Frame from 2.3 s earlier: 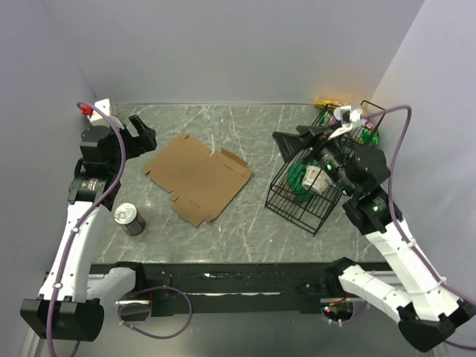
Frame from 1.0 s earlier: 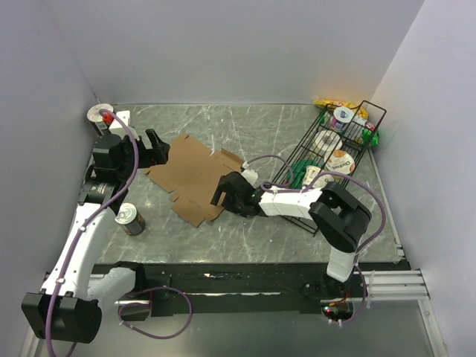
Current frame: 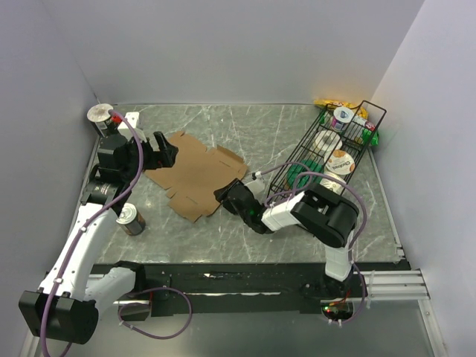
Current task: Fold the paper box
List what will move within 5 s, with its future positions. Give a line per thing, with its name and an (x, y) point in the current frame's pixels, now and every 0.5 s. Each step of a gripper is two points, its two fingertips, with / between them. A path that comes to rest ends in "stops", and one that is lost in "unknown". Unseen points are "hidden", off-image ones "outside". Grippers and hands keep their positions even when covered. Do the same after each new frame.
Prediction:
brown cardboard box blank: (195, 176) (193, 174) (190, 173) (192, 163) (213, 160) (222, 173) (220, 189) (218, 194) (222, 198) (225, 210) (224, 212)
white yogurt cup: (332, 184) (355, 198) (379, 212) hidden hidden hidden hidden hidden hidden hidden (390, 219)
robot's left gripper: (152, 148)/(177, 148) (153, 148)/(177, 148) (153, 148)/(177, 149) (156, 147)/(180, 149) (166, 125)/(187, 138) (180, 124)/(196, 145) (193, 133)/(204, 156) (205, 139)/(212, 152) (210, 147)/(210, 147) (201, 162)/(201, 162) (200, 168)/(200, 168)
robot's right gripper: (216, 191)/(224, 198) (216, 192)/(220, 195) (219, 192)/(219, 192) (221, 171)/(221, 171) (244, 155)/(244, 155) (255, 174)/(255, 174) (255, 183)/(255, 183) (254, 189)/(254, 189) (253, 184)/(255, 183) (247, 168)/(267, 154) (240, 180)/(255, 162)

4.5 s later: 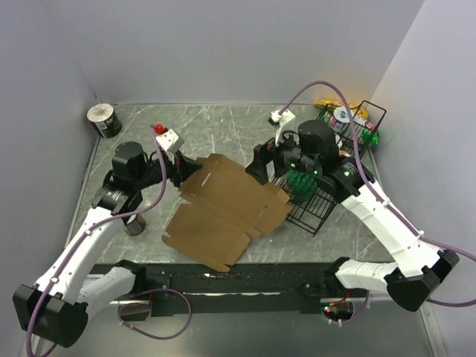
brown cardboard box blank: (225, 210) (224, 212) (222, 213) (222, 214) (220, 218) (221, 219) (223, 219) (223, 220) (222, 220) (225, 215) (225, 212)
robot's left gripper: (201, 164)/(201, 164) (200, 168)/(200, 168) (200, 166)/(200, 167) (175, 175)/(196, 175) (169, 202)/(189, 197) (180, 208)/(194, 205) (196, 221)/(204, 219) (204, 220)/(210, 219) (207, 221)/(213, 219) (213, 226)/(224, 224) (179, 192)/(196, 187)
robot's right gripper: (246, 169)/(266, 153) (240, 181)/(254, 163) (242, 180)/(242, 180) (242, 182)/(242, 182) (237, 184)/(237, 184) (234, 188)/(234, 188) (236, 184)/(236, 184) (223, 195)/(223, 195) (223, 195)/(223, 195) (235, 181)/(235, 181) (236, 176)/(236, 176)

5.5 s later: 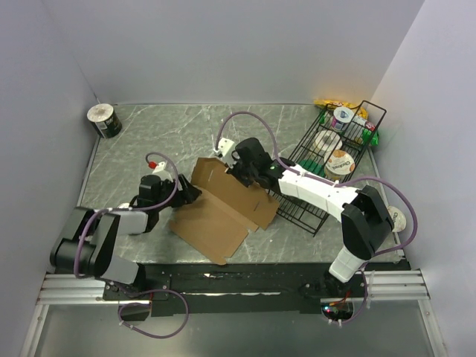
brown cardboard box blank: (224, 210) (224, 210) (225, 210) (228, 210) (226, 212) (221, 217) (223, 223) (226, 228) (228, 229) (227, 228) (227, 222)
robot's left gripper: (186, 194)/(201, 191) (190, 188)/(200, 186) (196, 186)/(198, 185) (201, 187)/(202, 187) (200, 189)/(200, 188) (197, 190)/(197, 190) (201, 193)/(201, 193) (204, 204)/(204, 204) (205, 205)/(205, 205) (206, 208)/(207, 208) (196, 205)/(213, 205)
robot's right gripper: (239, 175)/(239, 175) (239, 174)/(239, 174) (239, 175)/(239, 175) (243, 175)/(243, 175) (242, 178)/(242, 178) (234, 189)/(234, 189) (238, 195)/(238, 195) (248, 192)/(248, 192) (249, 187)/(249, 187) (249, 187)/(249, 187) (247, 180)/(247, 180)

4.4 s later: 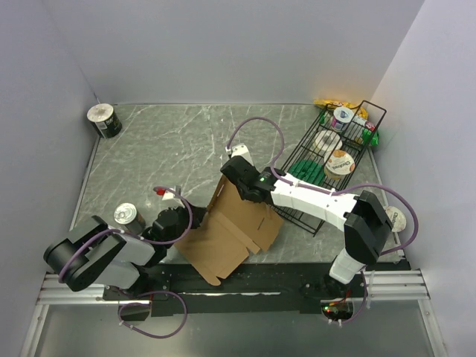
brown cardboard box blank: (228, 229) (227, 223) (226, 216) (231, 219) (234, 220) (235, 221) (235, 222) (235, 222) (237, 222) (239, 222) (235, 224)
robot's left gripper: (206, 208)/(206, 208) (198, 206)/(214, 207) (183, 195)/(202, 196) (191, 194)/(206, 197) (196, 193)/(206, 195) (202, 188)/(209, 188) (207, 187)/(212, 187) (210, 198)/(215, 197) (215, 199)/(217, 198) (221, 201)/(223, 201) (215, 201)/(230, 202)

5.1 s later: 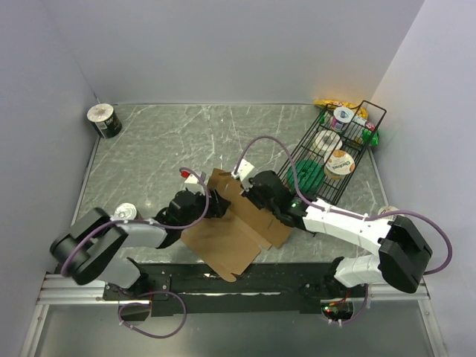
brown cardboard box blank: (234, 224) (231, 219) (230, 217) stops
robot's left gripper: (215, 200)/(230, 202) (193, 182)/(209, 181) (197, 170)/(213, 168) (206, 169)/(218, 166) (215, 172)/(225, 171) (223, 176)/(232, 175) (207, 179)/(218, 176) (205, 189)/(216, 186) (215, 188)/(221, 187) (222, 190)/(230, 191) (197, 177)/(213, 178)

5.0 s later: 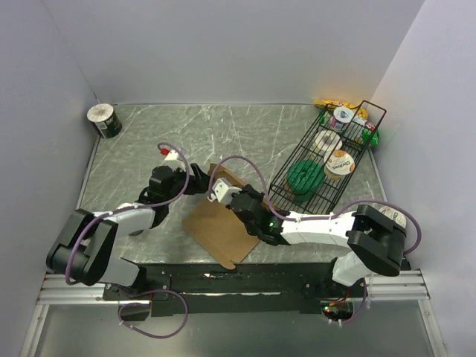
brown cardboard box blank: (228, 216) (228, 218) (227, 220) (226, 223) (226, 229) (228, 233) (237, 225) (237, 224) (237, 228) stops
robot's left gripper: (197, 177)/(213, 178) (190, 151)/(205, 148) (206, 165)/(218, 163) (213, 174)/(222, 175) (216, 179)/(224, 181) (213, 186)/(222, 187) (212, 181)/(221, 183) (211, 183)/(220, 185) (207, 190)/(217, 191) (208, 204)/(218, 206) (213, 198)/(223, 202)
robot's right gripper: (247, 185)/(247, 185) (248, 187)/(248, 187) (248, 187)/(248, 187) (248, 187)/(248, 187) (249, 188)/(249, 188) (250, 191)/(250, 191) (248, 183)/(248, 183) (246, 188)/(246, 188) (242, 194)/(242, 194) stops

